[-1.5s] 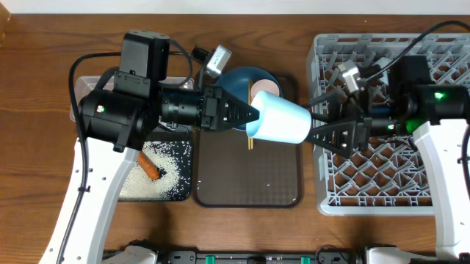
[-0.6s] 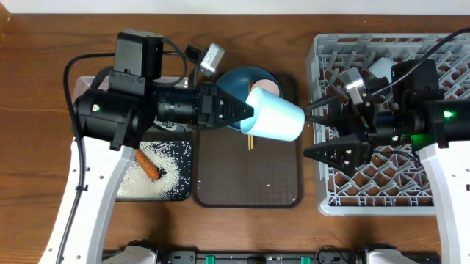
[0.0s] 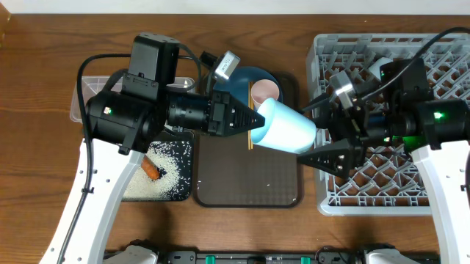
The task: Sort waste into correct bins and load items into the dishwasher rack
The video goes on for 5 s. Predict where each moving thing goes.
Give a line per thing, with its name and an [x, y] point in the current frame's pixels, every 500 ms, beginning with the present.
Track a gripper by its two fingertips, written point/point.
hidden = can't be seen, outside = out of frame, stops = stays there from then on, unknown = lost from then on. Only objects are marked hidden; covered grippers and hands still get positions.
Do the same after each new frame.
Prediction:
light blue cup: [283, 127] [284, 126] [286, 125] [294, 117] [328, 109] [350, 111] [351, 116] [348, 119] [344, 121] [340, 126] [337, 131]
left gripper: [265, 119]/[264, 122] [261, 121]/[262, 125] [258, 123]/[259, 128] [250, 120]/[251, 125] [246, 116]/[248, 121] stops
right gripper: [301, 111]/[297, 158] [302, 111]/[297, 152] [304, 110]/[297, 146] [308, 108]/[301, 133] [333, 105]/[327, 119] [349, 103]/[345, 116] [348, 104]/[345, 116] [345, 105]/[341, 117] [342, 108]/[337, 119] [340, 110]/[335, 122] [338, 113]/[333, 125]

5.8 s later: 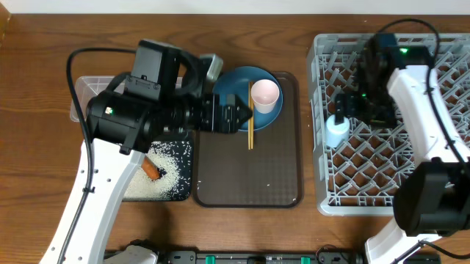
pink cup: [265, 96] [265, 96] [265, 96] [265, 95] [265, 91] [274, 62] [295, 86] [304, 94] [308, 98] [312, 101] [321, 108]
left gripper: [251, 109]/[253, 115] [255, 90]/[255, 95] [256, 90]/[254, 96] [258, 91]/[253, 96] [256, 87]/[252, 93] [257, 64]/[255, 68] [275, 82]/[273, 87] [285, 88]/[282, 94] [277, 87]/[276, 92] [269, 85]/[270, 90] [263, 83]/[265, 88]
right gripper: [342, 111]/[337, 123] [364, 109]/[358, 122] [365, 109]/[360, 123] [366, 110]/[361, 124] [366, 110]/[361, 124] [337, 101]/[328, 119] [333, 91]/[326, 111] [323, 87]/[312, 115] [324, 90]/[314, 113] [325, 92]/[316, 111] [329, 98]/[321, 113]

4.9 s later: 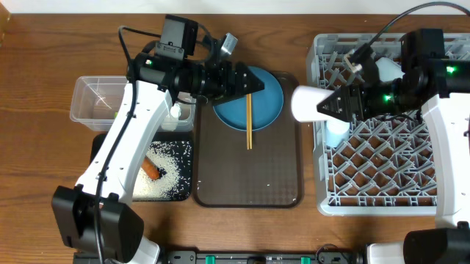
pink cup: [316, 104] [351, 136] [360, 159] [353, 165] [350, 167] [346, 165] [344, 165] stops
right gripper: [325, 95]/[317, 109] [350, 123]/[344, 135] [356, 144]/[350, 156] [349, 151]/[344, 163] [346, 154]/[342, 167] [345, 153]/[342, 170] [345, 151]/[342, 170] [345, 149]/[342, 166] [345, 152]/[342, 168] [344, 152]/[340, 167] [340, 146]/[335, 158]

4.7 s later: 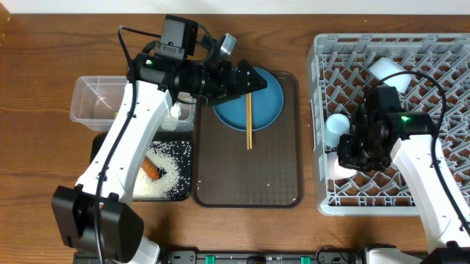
left gripper: [265, 81]/[267, 87] [265, 81]/[267, 87] [265, 81]/[267, 87] [239, 59]/[241, 65] [159, 50]/[159, 55] [137, 52]/[135, 57] [134, 54]/[131, 59] stops
right gripper: [342, 150]/[339, 164] [338, 143]/[332, 154] [337, 116]/[331, 128] [292, 114]/[289, 124] [264, 122]/[259, 130] [256, 130]/[251, 136] [255, 131]/[249, 137] [251, 132]/[245, 137] [250, 134]/[243, 138] stops

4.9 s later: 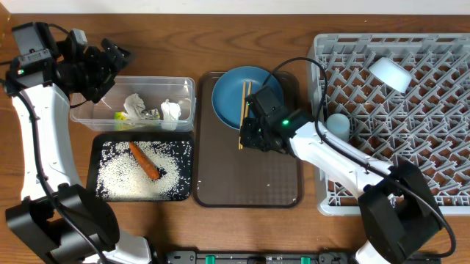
wooden chopstick: [246, 115] [247, 115] [248, 115] [250, 115] [270, 111] [294, 107] [337, 105] [360, 109] [371, 116] [372, 121] [371, 123]
right gripper: [248, 134]/[241, 138] [248, 135]/[241, 138] [250, 136]/[244, 138] [252, 136]/[247, 139] [275, 135]/[270, 138] [303, 134]/[299, 138] [348, 136]/[344, 139] [368, 139]/[363, 140] [376, 141]/[371, 142] [377, 141]/[370, 142] [376, 139]/[367, 140]

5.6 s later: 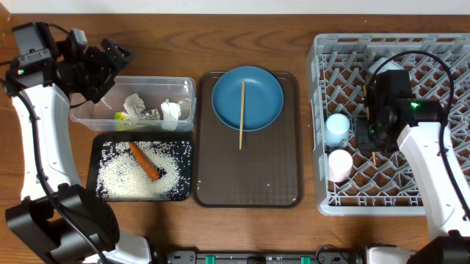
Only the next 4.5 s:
right gripper: [376, 137]/[363, 139] [316, 117]/[310, 125] [273, 117]/[267, 125] [248, 134]/[239, 136] [247, 136]/[236, 137] [245, 138]/[233, 138] [245, 139]/[232, 139] [245, 141]/[234, 141] [243, 141]/[237, 141] [248, 144]/[243, 144]

